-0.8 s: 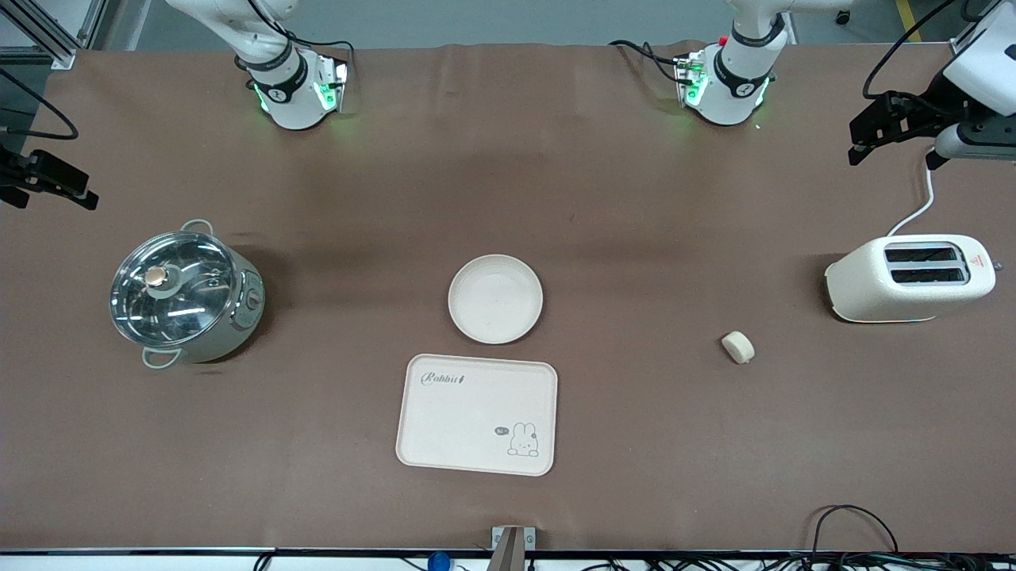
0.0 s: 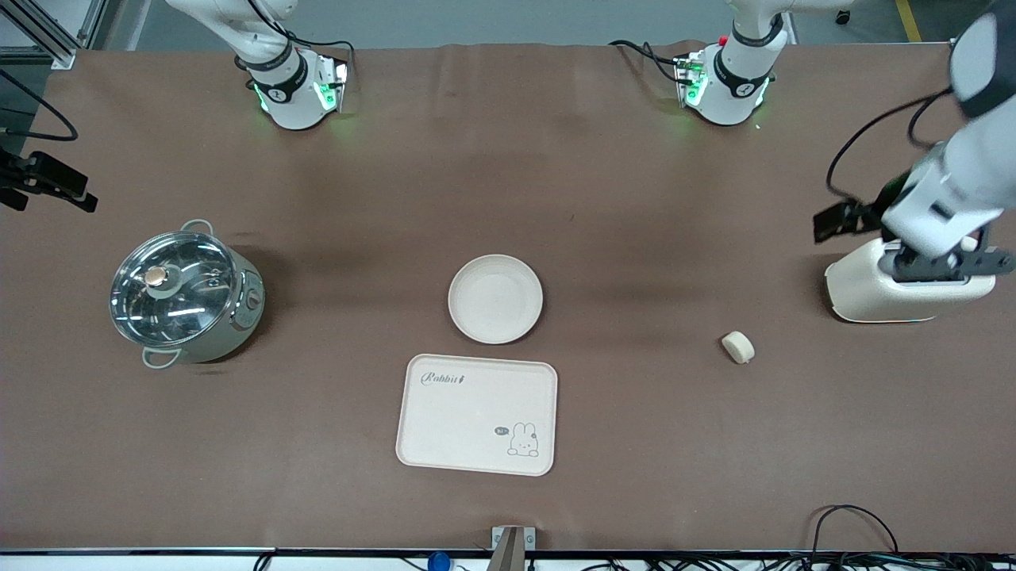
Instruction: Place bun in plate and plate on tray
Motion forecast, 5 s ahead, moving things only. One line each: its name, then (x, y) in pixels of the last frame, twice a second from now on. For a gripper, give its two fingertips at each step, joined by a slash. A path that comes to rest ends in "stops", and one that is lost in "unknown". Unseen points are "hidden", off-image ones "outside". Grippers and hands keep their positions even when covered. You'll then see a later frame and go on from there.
small white bun: (738, 346) (738, 346) (738, 346) (738, 346) hidden hidden hidden (483, 316) (478, 320) (476, 322) (471, 335)
robot's left gripper: (819, 238)/(881, 237) (767, 324)/(813, 307) (737, 353)/(774, 331) (726, 357)/(752, 340) (720, 351)/(729, 346) (613, 321)/(624, 314) (512, 289)/(524, 281) (491, 294)/(511, 281) (507, 319)/(542, 294) (632, 329)/(677, 305) (793, 303)/(855, 290)
robot's right gripper: (30, 206)/(93, 207) (39, 208)/(103, 208) (107, 245)/(153, 245) (206, 292)/(246, 290) (311, 305)/(349, 299) (371, 315)/(409, 307) (412, 309)/(448, 304) (432, 307)/(453, 303) (447, 301)/(460, 299) stops

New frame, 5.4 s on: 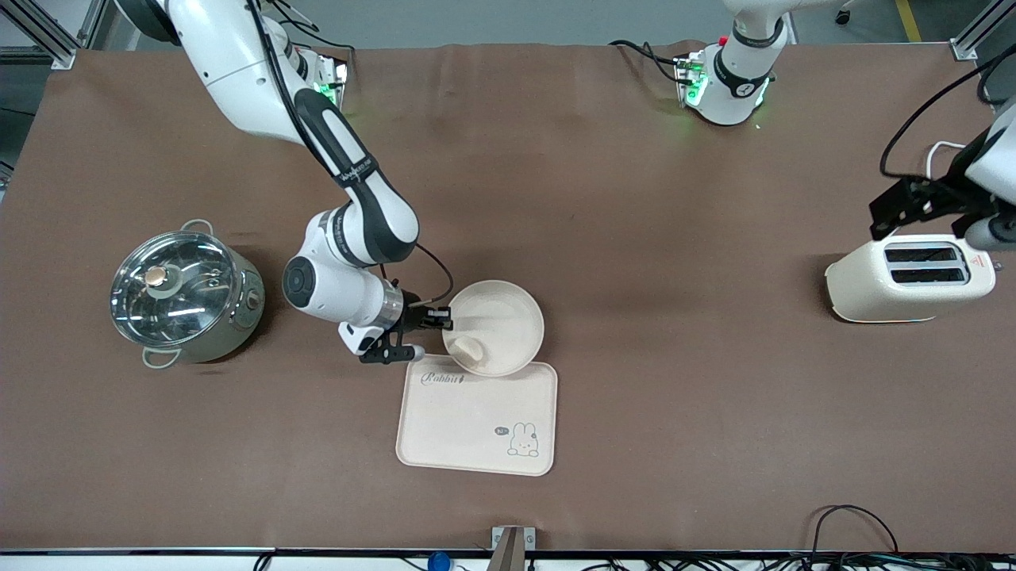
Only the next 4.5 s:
small white bun: (465, 349) (454, 399) (447, 426) stops
round cream plate: (494, 327) (484, 379) (477, 408) stops
robot's left gripper: (877, 234)/(952, 231) (859, 170)/(934, 170) (852, 160)/(924, 160) (844, 160)/(915, 162) (841, 173)/(911, 175) stops
robot's right gripper: (448, 327)/(450, 327) (442, 368)/(444, 368) (435, 399)/(437, 400) (428, 402)/(439, 404) (412, 397)/(444, 402) (376, 359)/(412, 359) (236, 304)/(288, 298) (91, 275)/(152, 274) (20, 216)/(87, 218) (27, 179)/(90, 181)

